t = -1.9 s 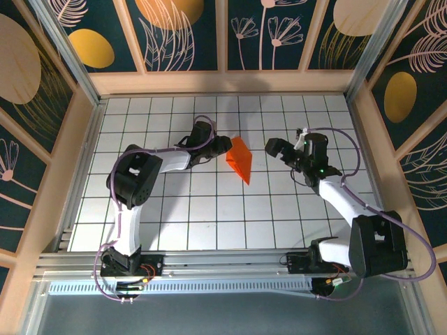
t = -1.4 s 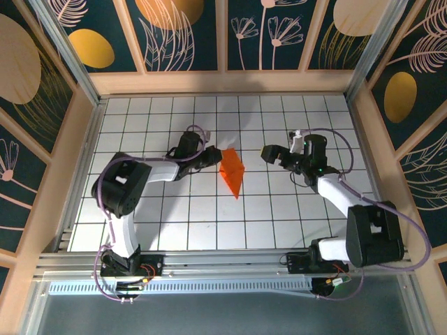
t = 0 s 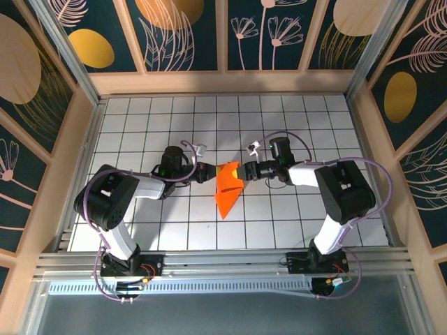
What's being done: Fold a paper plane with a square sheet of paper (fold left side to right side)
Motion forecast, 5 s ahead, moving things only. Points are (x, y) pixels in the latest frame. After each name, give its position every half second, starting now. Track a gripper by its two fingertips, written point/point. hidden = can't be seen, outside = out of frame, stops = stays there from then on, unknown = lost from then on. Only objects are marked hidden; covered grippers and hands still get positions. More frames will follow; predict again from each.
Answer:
orange folded paper: (228, 187) (228, 184) (228, 180) (228, 180) (228, 180) (227, 179) (230, 178) (233, 177) (238, 177) stops
robot's left gripper: (219, 170)/(219, 170) (208, 164)/(215, 165) (215, 180)/(224, 184) (225, 187)/(236, 193) (222, 189)/(230, 194) (224, 191)/(226, 191) (226, 186)/(226, 186) (232, 187)/(232, 187) (240, 188)/(240, 188) stops
robot's right gripper: (233, 174)/(237, 173) (237, 168)/(237, 168) (238, 164)/(238, 164) (238, 165)/(238, 165) (237, 167)/(237, 167) (238, 167)/(238, 167) (246, 158)/(254, 162) (260, 158)/(270, 164) (260, 167)/(269, 172) (253, 167)/(259, 171) (247, 170)/(253, 175)

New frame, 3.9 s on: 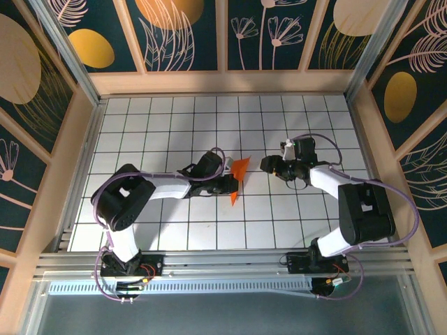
robot's left gripper: (238, 187)/(238, 187) (241, 187)/(241, 187) (242, 187)/(242, 187) (242, 187)/(242, 187) (242, 189)/(242, 189) (242, 189)/(242, 189) (240, 190)/(242, 188) (238, 186)/(241, 181) (240, 183)/(243, 180) (237, 181)/(240, 178) (236, 179)/(237, 179)
robot's right gripper: (260, 166)/(270, 171) (254, 167)/(262, 171) (247, 171)/(254, 175) (245, 169)/(250, 173) (244, 171)/(249, 175) stops

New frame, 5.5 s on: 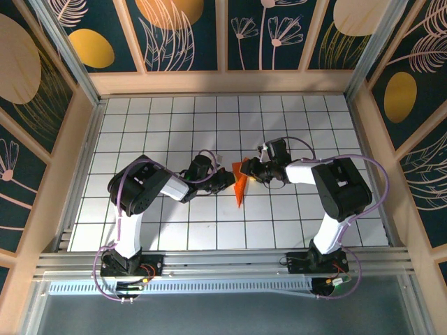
robot's left gripper: (236, 180)/(236, 180) (236, 180)/(236, 180) (237, 180)/(237, 180) (237, 179)/(237, 179) (237, 179)/(237, 179) (237, 180)/(237, 180) (238, 180)/(238, 180) (230, 171)/(233, 169) (243, 181)/(243, 181) (244, 188)/(244, 188) (242, 192)/(242, 192)

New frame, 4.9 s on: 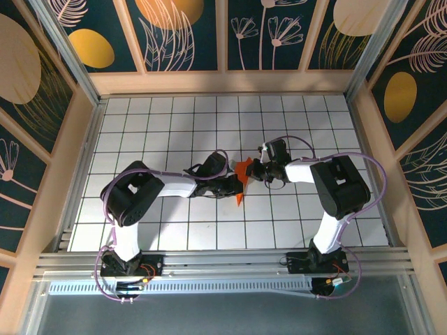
robot's left gripper: (243, 191)/(243, 191) (241, 193)/(241, 193) (241, 194)/(241, 194) (237, 195)/(237, 195) (234, 196)/(234, 196) (234, 196)/(234, 196) stops
robot's right gripper: (247, 174)/(247, 174) (247, 174)/(247, 174) (247, 169)/(247, 169) (247, 177)/(247, 177) (237, 182)/(237, 182) (237, 179)/(237, 179) (240, 175)/(241, 175) (245, 167)/(245, 167) (254, 157)/(254, 157) (250, 162)/(250, 162) (235, 180)/(235, 180)

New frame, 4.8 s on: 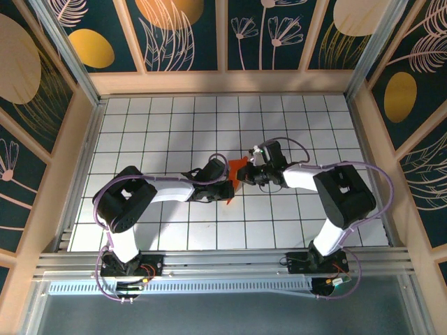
robot's left gripper: (231, 194)/(231, 194) (231, 194)/(231, 194) (235, 192)/(235, 192) (235, 196)/(235, 196) (234, 199)/(234, 199) (232, 201)/(232, 201) (232, 204)/(232, 204) (233, 199)/(233, 199) (235, 191)/(235, 191) stops

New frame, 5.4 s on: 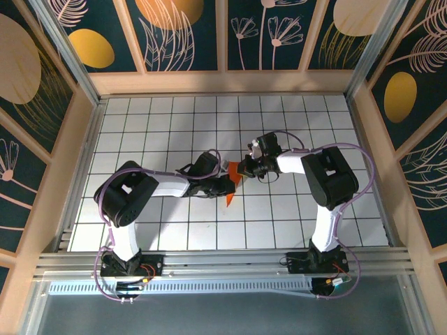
robot's left gripper: (235, 190)/(235, 190) (237, 188)/(237, 188) (234, 192)/(234, 192) (229, 198)/(229, 198) (230, 191)/(230, 191) (237, 197)/(237, 197) (236, 198)/(236, 198) (236, 201)/(236, 201) (235, 203)/(235, 203) (230, 211)/(230, 211) (234, 195)/(234, 195)

